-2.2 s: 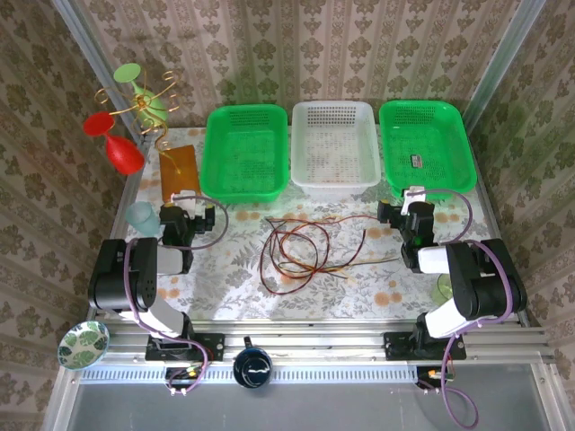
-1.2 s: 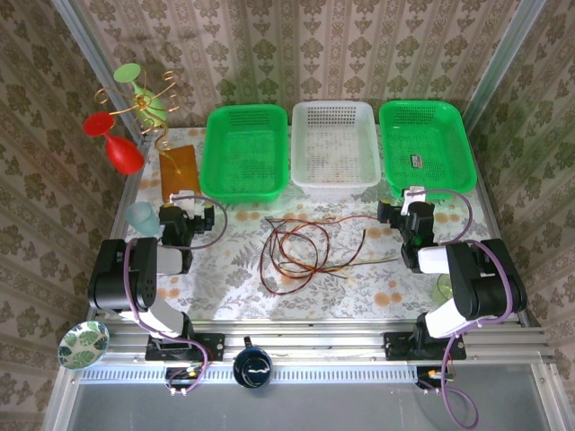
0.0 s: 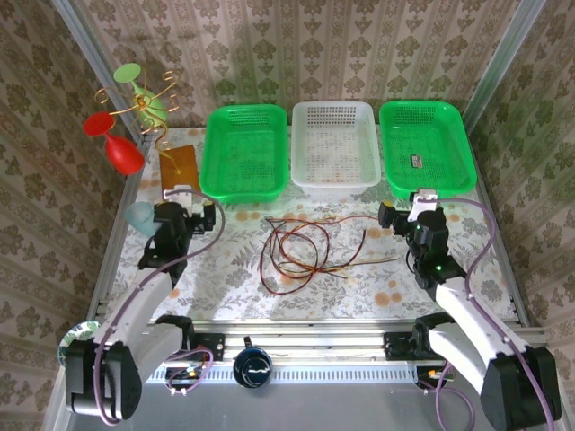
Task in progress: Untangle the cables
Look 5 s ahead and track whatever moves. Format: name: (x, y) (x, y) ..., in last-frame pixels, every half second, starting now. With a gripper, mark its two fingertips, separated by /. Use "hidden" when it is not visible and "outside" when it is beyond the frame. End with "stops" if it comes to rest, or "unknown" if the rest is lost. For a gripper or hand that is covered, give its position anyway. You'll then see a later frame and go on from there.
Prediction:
black cable: (287, 258) (287, 258) (287, 258) (287, 258) (287, 247) (297, 204) (309, 183) (314, 178) (313, 176) (304, 161) (286, 135)
red cable: (289, 256) (289, 256) (289, 256) (289, 256) (289, 247) (298, 211) (308, 192) (313, 187) (314, 184) (317, 169) (331, 146)
robot's left gripper: (171, 203)/(205, 203) (228, 231)/(253, 236) (258, 242)/(270, 244) (266, 242)/(266, 242) (269, 228)/(269, 228) (290, 173)/(290, 173) (311, 149)/(312, 150) (316, 150)/(316, 150) (315, 150)/(315, 150) (301, 133)/(302, 133) (260, 104)/(260, 104)
robot's right gripper: (388, 201)/(422, 203) (365, 216)/(394, 224) (343, 213)/(371, 222) (341, 214)/(369, 222) (342, 208)/(369, 216) (339, 198)/(362, 202) (338, 148)/(345, 159) (318, 133)/(319, 147) (305, 139)/(305, 140) (346, 129)/(346, 129) (405, 114)/(405, 115)

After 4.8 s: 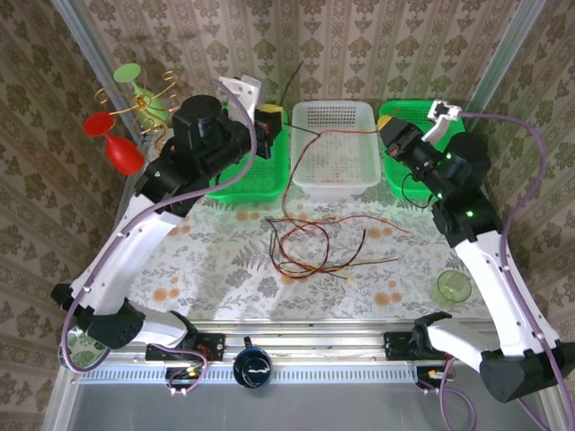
black cable: (295, 144) (272, 121) (249, 136) (207, 161) (175, 179) (210, 177) (252, 199) (263, 204) (267, 204) stops
red cable: (322, 154) (346, 134) (377, 139) (428, 153) (477, 166) (473, 142) (461, 96) (451, 89) (443, 90) (434, 103) (424, 132)
robot's left gripper: (280, 111)/(280, 111) (226, 97)/(226, 97) (171, 115)/(171, 115) (150, 146)/(150, 146) (154, 153)/(154, 153) (204, 146)/(204, 146) (238, 148)/(239, 148) (249, 151)/(249, 151) (253, 156)/(254, 156) stops
robot's right gripper: (383, 118)/(383, 118) (427, 113)/(428, 113) (463, 115)/(464, 115) (502, 127)/(503, 127) (514, 134)/(514, 134) (527, 82)/(528, 83) (503, 10)/(504, 11) outside outside (450, 73)/(450, 73) (438, 114)/(439, 114)

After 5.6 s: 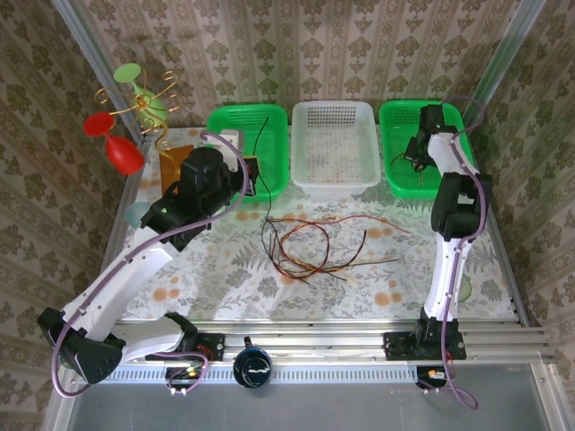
black cable: (269, 205) (268, 206) (268, 206) (270, 201) (291, 137) (317, 90) (334, 99) (329, 154) (326, 156) (327, 161) (329, 160)
robot's left gripper: (254, 160)/(254, 160) (255, 162)/(255, 162) (254, 162)/(255, 162) (258, 152)/(258, 152) (267, 96)/(267, 96) (305, 37)/(305, 37) (321, 17)/(321, 17) (326, 124)/(326, 124) (330, 147)/(330, 147) (323, 168)/(330, 169) (322, 146)/(336, 148)
robot's right gripper: (419, 158)/(419, 159) (414, 154)/(428, 160) (418, 127)/(447, 138) (406, 126)/(434, 139) (404, 149)/(431, 166) (403, 164)/(428, 181) (405, 163)/(431, 180) (404, 163)/(429, 180) (404, 164)/(428, 181) (401, 169)/(425, 186) (398, 176)/(421, 194)

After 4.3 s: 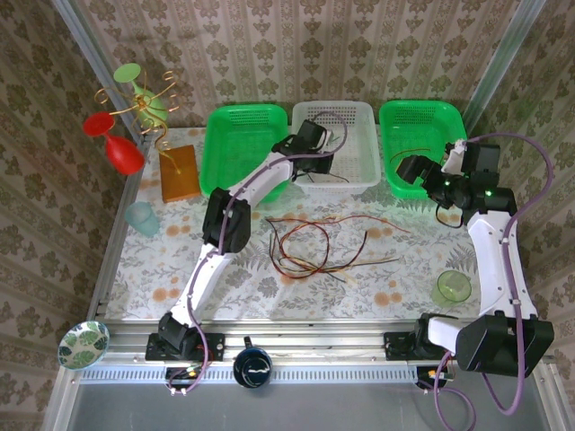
black cable: (301, 250) (301, 250) (301, 250) (301, 250) (301, 250) (300, 249) (299, 249) (301, 241) (304, 231) (307, 221) (307, 222)
red cable: (302, 249) (302, 249) (302, 249) (302, 249) (302, 249) (301, 248) (300, 248) (302, 240) (305, 231) (308, 221) (308, 222)
robot's left gripper: (327, 164)/(327, 164) (321, 163)/(334, 165) (309, 135)/(324, 138) (280, 190)/(294, 192) (265, 191)/(279, 191) (263, 191)/(277, 191) (263, 189)/(276, 190) (262, 189)/(276, 189) (258, 181)/(271, 180) (257, 179)/(270, 178) (266, 218)/(278, 218)
robot's right gripper: (401, 168)/(425, 186) (401, 169)/(425, 186) (376, 199)/(399, 214) (341, 231)/(356, 236) (324, 237)/(335, 240) (324, 242)/(331, 243) (326, 241)/(327, 241) (326, 224)/(326, 224) (328, 213)/(328, 213) (329, 200)/(330, 200) (329, 201)/(329, 201)

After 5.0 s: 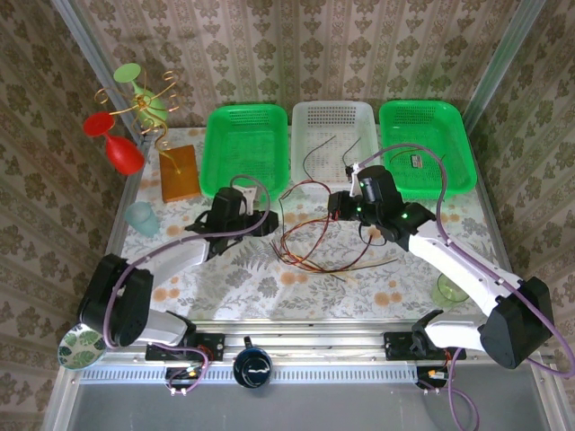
black cable: (307, 222) (307, 220) (326, 193) (335, 190) (344, 186) (346, 180) (346, 175) (345, 170) stops
red cable: (308, 222) (308, 220) (327, 193) (336, 190) (345, 186) (347, 180) (347, 175) stops
robot's left gripper: (266, 218)/(277, 218) (285, 218)/(285, 218) (282, 218)/(282, 218) (276, 209)/(287, 210) (277, 176)/(289, 178) (297, 150)/(304, 149) (311, 137)/(312, 136) (314, 129)/(314, 127) (317, 124)/(317, 123) (317, 123)/(317, 121) (316, 130)/(317, 127)
robot's right gripper: (329, 201)/(329, 201) (329, 199)/(329, 199) (348, 174)/(349, 174) (371, 163)/(371, 163) (369, 172)/(369, 172) (369, 169)/(369, 169) (367, 165)/(368, 165) (365, 166)/(366, 166) (364, 166)/(365, 166) stops

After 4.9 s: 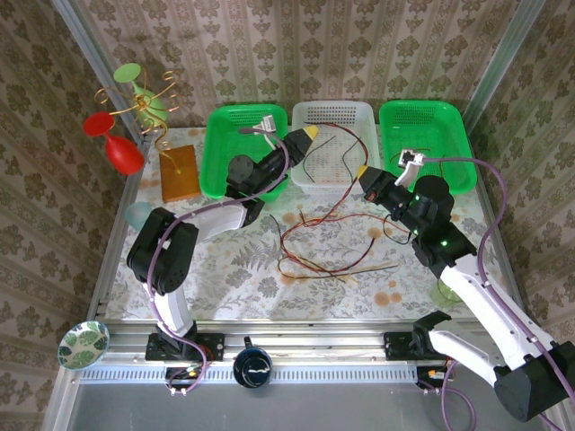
black cable: (342, 171) (342, 171) (334, 172) (332, 173) (333, 174) (333, 174) (333, 174) (335, 168) (327, 163) (305, 157) (289, 158)
red cable: (343, 172) (342, 174) (331, 185) (324, 191) (324, 192) (325, 193) (326, 193) (337, 195) (344, 199) (358, 195) (394, 186)
robot's left gripper: (316, 131)/(317, 129) (316, 112)/(316, 110) (311, 109)/(311, 109) (311, 112)/(311, 112) (312, 117)/(312, 117) (314, 119)/(314, 119) (310, 116)/(310, 116) (300, 112)/(300, 112) (286, 105)/(286, 105) (248, 104)/(248, 104) (184, 125)/(185, 125)
robot's right gripper: (361, 168)/(361, 168) (361, 170)/(361, 170) (355, 171)/(364, 176) (354, 178)/(368, 181) (329, 180)/(341, 188) (319, 173)/(329, 186) (309, 159)/(316, 169) (317, 168)/(317, 169) (351, 198)/(352, 199) (378, 213)/(379, 213) (444, 198)/(446, 198)

